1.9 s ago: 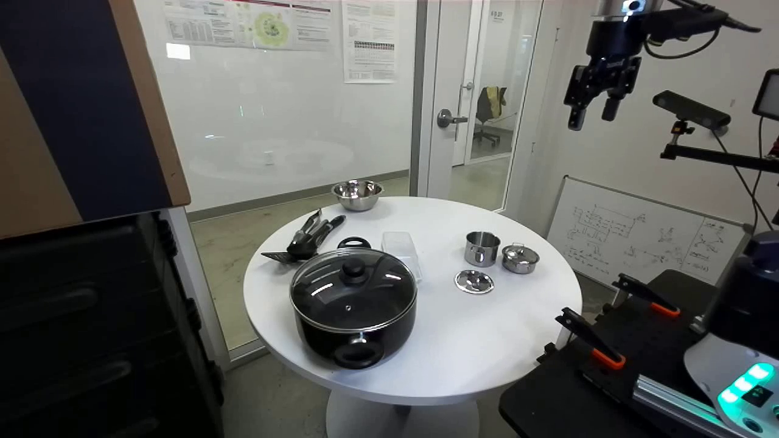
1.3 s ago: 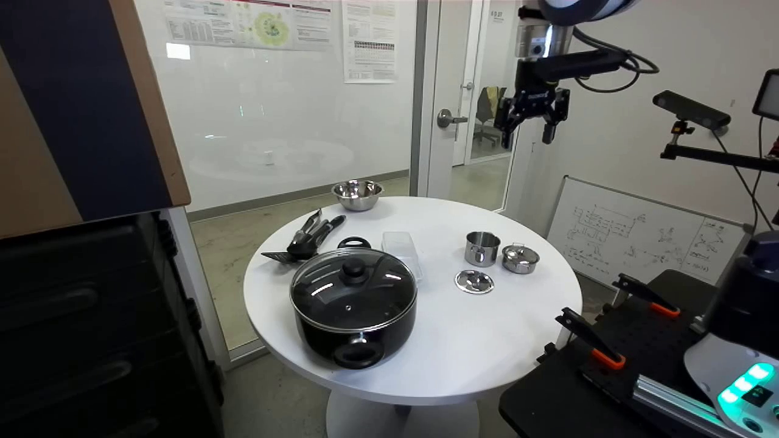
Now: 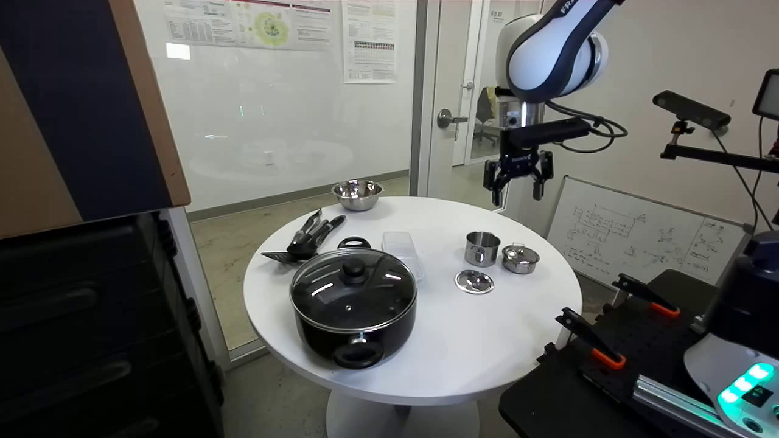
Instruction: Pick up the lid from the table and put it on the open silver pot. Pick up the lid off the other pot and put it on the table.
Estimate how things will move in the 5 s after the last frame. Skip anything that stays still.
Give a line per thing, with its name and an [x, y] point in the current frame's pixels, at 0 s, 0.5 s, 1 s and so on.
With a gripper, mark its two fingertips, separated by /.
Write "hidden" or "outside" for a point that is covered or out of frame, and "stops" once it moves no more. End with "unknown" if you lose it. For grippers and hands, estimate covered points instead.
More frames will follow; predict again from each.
small silver lid: [475, 282] [475, 282] [475, 282] [475, 282] [475, 282] [475, 282] [475, 282] [477, 281] [477, 281] [472, 275] [467, 255]
gripper: [535, 199]/[499, 207] [532, 226]/[500, 238] [528, 232]/[497, 245] [522, 245]/[490, 256] [504, 260]/[473, 267] [496, 268]/[466, 276] [492, 272]/[466, 279] [482, 278]/[472, 281] [476, 279]/[476, 279] [471, 274]/[470, 274] [466, 256]/[465, 256]

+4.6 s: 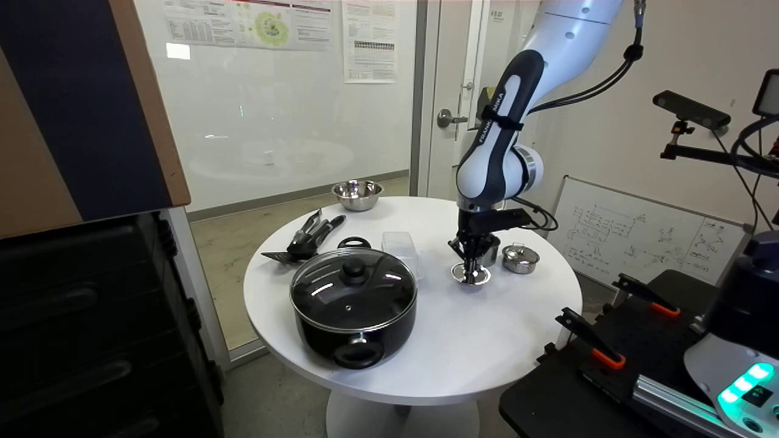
small silver lid: [471, 274] [466, 250] [477, 229] [484, 228] [484, 237] stops
gripper: [470, 272]/[469, 272] [466, 249]/[466, 249] [477, 223]/[476, 223] [487, 224]/[487, 224] [485, 237]/[485, 237] [482, 237]/[482, 237] [482, 238]/[481, 238] [482, 237]/[482, 237] [485, 237]/[480, 237] [493, 236]/[471, 234] [490, 232]/[459, 230]

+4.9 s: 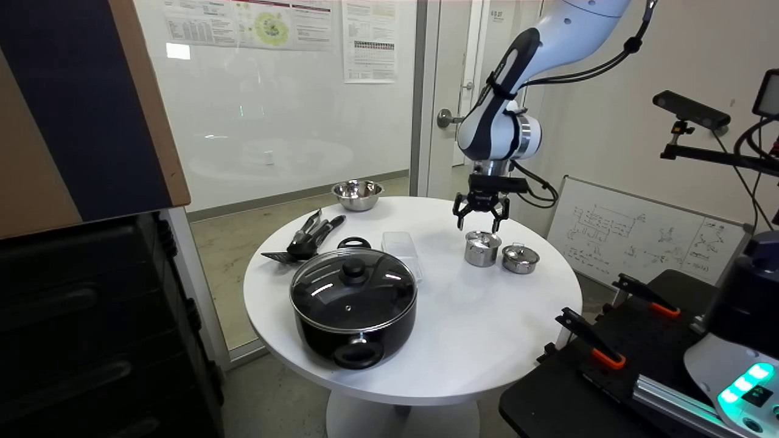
gripper: [493, 233]/[462, 231] [491, 232]/[460, 233] [508, 243]/[477, 250] [547, 245]/[522, 256] [558, 235]/[533, 245] [541, 241]/[516, 250] [540, 243]/[515, 251] [541, 242]/[516, 250] [548, 239]/[521, 244] [545, 242]/[518, 247] [539, 244]/[512, 249]

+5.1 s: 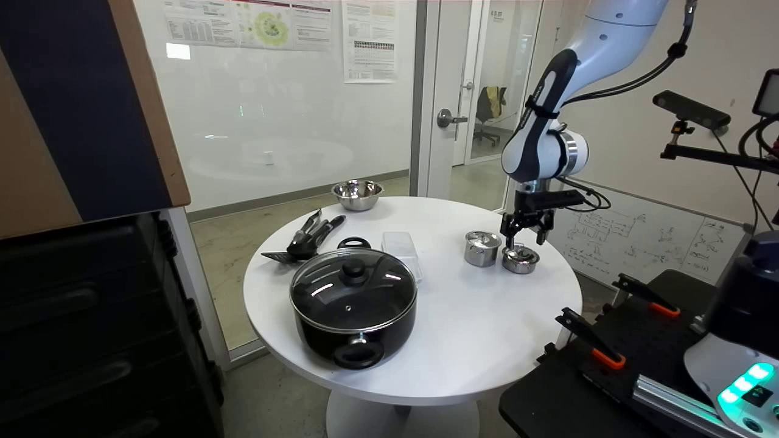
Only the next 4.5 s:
small silver lid: [521, 253] [522, 253] [523, 254] [522, 254] [520, 254] [508, 271] [489, 295] [478, 303] stops
gripper: [539, 244]/[512, 249] [533, 250]/[516, 253] [525, 250]/[520, 251] [524, 250]/[519, 251] [524, 246]/[519, 246] [510, 262]/[505, 264] [487, 289]/[482, 292] [478, 296]/[474, 299] [474, 297]/[467, 303] [479, 283]/[458, 295]

